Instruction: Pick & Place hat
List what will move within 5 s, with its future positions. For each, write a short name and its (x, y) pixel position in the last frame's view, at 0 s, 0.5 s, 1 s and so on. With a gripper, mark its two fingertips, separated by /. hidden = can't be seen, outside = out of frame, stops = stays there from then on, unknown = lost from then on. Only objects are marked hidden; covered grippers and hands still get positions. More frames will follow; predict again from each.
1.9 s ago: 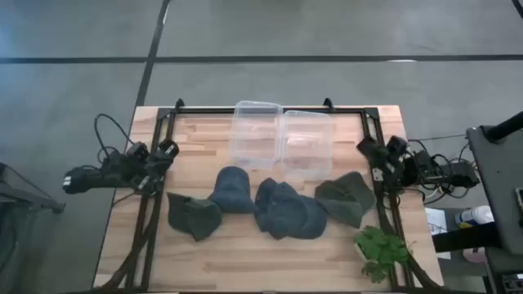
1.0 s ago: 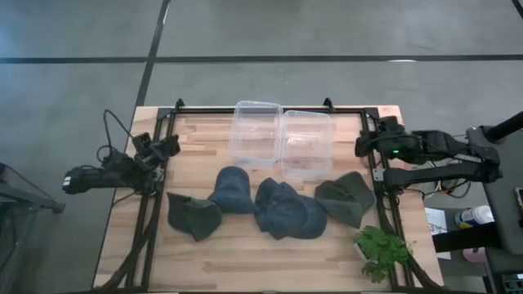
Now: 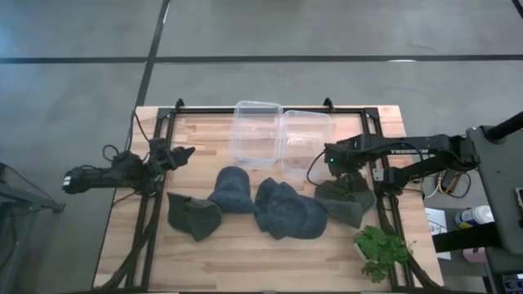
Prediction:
dark green cap: (346, 199) (346, 200) (347, 191) (325, 177) (303, 162) (307, 150) (308, 158) (307, 158) stops
robot's left gripper: (198, 150)/(197, 151) (198, 150)/(197, 151) (198, 147)/(197, 147) (196, 140)/(196, 140) (204, 145)/(204, 145) (205, 146)/(205, 146) (205, 145)/(204, 144) (204, 144)/(204, 143) (203, 142)/(203, 142) (214, 162)/(214, 163) (186, 176)/(187, 178)
robot's right gripper: (346, 177)/(343, 167) (348, 185)/(345, 177) (358, 173)/(358, 173) (332, 164)/(332, 164) (315, 156)/(315, 156) (325, 154)/(326, 154) (324, 161)/(325, 161) (326, 154)/(330, 155) (339, 161)/(347, 160) (334, 162)/(337, 157) (333, 163)/(336, 158)

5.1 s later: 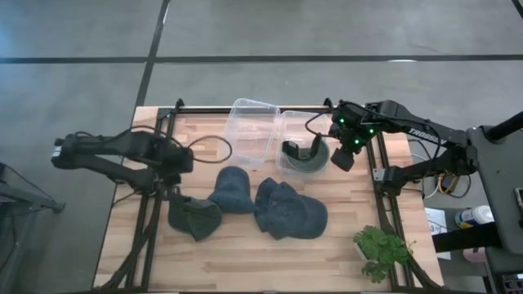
dark green cap: (194, 216) (194, 216) (197, 218) (205, 219) (228, 207) (282, 152) (308, 137) (310, 134) (311, 131) (307, 129) (307, 131)
robot's left gripper: (180, 180)/(180, 182) (178, 192)/(178, 194) (186, 196)/(186, 198) (188, 205)/(188, 205) (212, 195)/(212, 195) (266, 152)/(267, 152) (290, 141)/(290, 141) (291, 131)/(292, 131) (293, 131)/(293, 131) (286, 136)/(287, 136) (265, 120)/(267, 121)
robot's right gripper: (333, 163)/(336, 158) (333, 163)/(336, 158) (333, 162)/(336, 157) (333, 162)/(336, 157) (333, 162)/(336, 157) (342, 159)/(346, 154) (349, 149)/(353, 147) (332, 145)/(339, 142) (325, 140)/(331, 138) (324, 139)/(324, 139) (326, 141)/(326, 141)

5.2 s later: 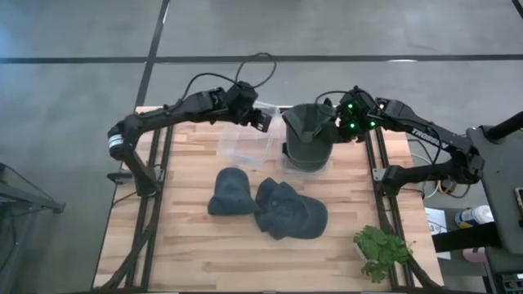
dark green cap: (308, 132) (306, 141) (305, 142) (304, 143) (301, 144) stops
blue cap: (233, 194) (233, 194) (233, 194) (233, 194) (233, 194) (233, 194) (233, 194) (233, 194) (234, 214) stops
robot's left gripper: (260, 116)/(263, 117) (265, 120)/(267, 121) (265, 119)/(267, 120) (264, 121)/(267, 122) (263, 125)/(265, 127) (264, 124)/(267, 125) (238, 156)/(240, 159) (224, 191)/(225, 194) (230, 219)/(232, 222) (224, 232)/(225, 233) (213, 190)/(215, 193)
robot's right gripper: (323, 144)/(323, 144) (317, 149)/(321, 149) (330, 156)/(335, 155) (325, 132)/(328, 130) (320, 142)/(323, 140) (321, 137)/(323, 136) (337, 130)/(338, 128) (343, 135)/(345, 133) (337, 148)/(338, 146) (333, 157)/(334, 155) (333, 168)/(333, 166)

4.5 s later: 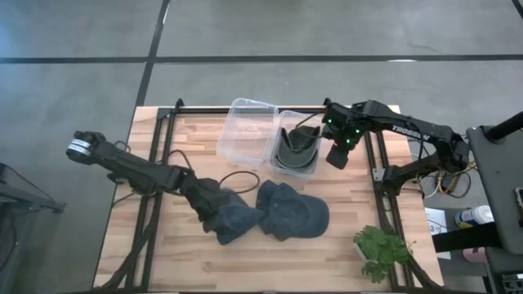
blue cap: (234, 216) (234, 216) (235, 216) (239, 221) (244, 229) (244, 229) (246, 231) (251, 236) (257, 240) (263, 243) (264, 245)
blue cap: (297, 213) (297, 213) (297, 213) (299, 213) (302, 214) (302, 214) (304, 214) (305, 214) (308, 214) stops
blue cap: (282, 209) (282, 209) (282, 209) (284, 211) (286, 213) (286, 213) (287, 214) (289, 215) (291, 216) stops
robot's left gripper: (224, 232)/(225, 233) (213, 190)/(215, 193) (214, 192)/(215, 194) (222, 196)/(223, 198) (221, 202)/(222, 204) (222, 207)/(222, 209) (225, 210)/(226, 212) (228, 221)/(228, 223) (233, 224)/(233, 225) (242, 226)/(242, 227) (241, 228)/(241, 229)
robot's right gripper: (333, 157)/(334, 155) (333, 168)/(333, 166) (335, 184)/(336, 181) (332, 190)/(333, 188) (330, 191)/(331, 188) (329, 191)/(330, 188) (329, 190)/(330, 188) (329, 193)/(330, 191) (323, 208)/(323, 206) (311, 226)/(311, 224) (292, 252)/(292, 250)

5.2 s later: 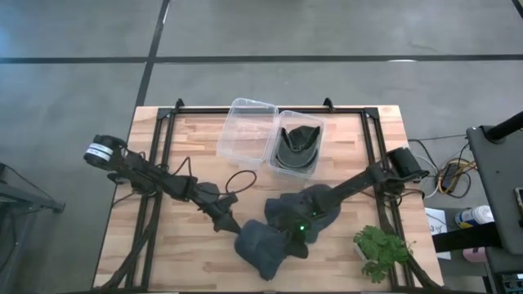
blue cap: (264, 247) (266, 250) (265, 248) (259, 241) (252, 225) (239, 169) (235, 138) (241, 136) (244, 143) stops
robot's left gripper: (242, 232)/(242, 233) (249, 239)/(250, 240) (258, 235)/(258, 236) (258, 233)/(258, 234) (247, 232)/(247, 232) (233, 176)/(233, 177) (234, 141)/(234, 141) (243, 144)/(243, 144) (247, 153)/(247, 153) (245, 146)/(245, 151) (237, 156)/(238, 161)
robot's right gripper: (286, 256)/(286, 254) (275, 252)/(275, 250) (272, 249)/(272, 247) (266, 245)/(266, 242) (273, 251)/(273, 249) (285, 224)/(286, 221) (289, 201)/(290, 199) (290, 205)/(291, 203) (290, 205)/(291, 203) (290, 205)/(291, 203) (297, 214)/(298, 212)

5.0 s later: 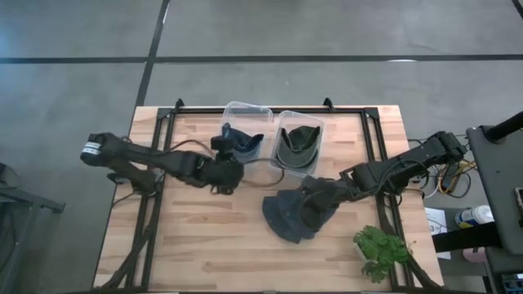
blue cap: (306, 210) (306, 210) (297, 221) (287, 231) (279, 240) (279, 240) (276, 240) (269, 238) (258, 218) (250, 162) (249, 125)
blue cap: (291, 215) (291, 215) (281, 222) (271, 230) (263, 236) (263, 236) (261, 236) (257, 236) (252, 220) (247, 199) (245, 200)
robot's left gripper: (237, 156)/(238, 161) (241, 210)/(241, 215) (249, 219)/(250, 223) (247, 223)/(248, 226) (251, 232)/(251, 236) (258, 240)/(258, 244) (251, 242)/(251, 246) (250, 241)/(250, 245) (236, 243)/(236, 247) (217, 195)/(216, 198) (199, 160)/(198, 163)
robot's right gripper: (297, 214)/(298, 212) (324, 206)/(325, 205) (304, 208)/(306, 207) (272, 251)/(273, 250) (301, 253)/(303, 252) (309, 253)/(313, 251) (297, 249)/(305, 243) (288, 249)/(292, 246) (283, 235)/(283, 235) (276, 175)/(276, 175) (267, 141)/(267, 141)

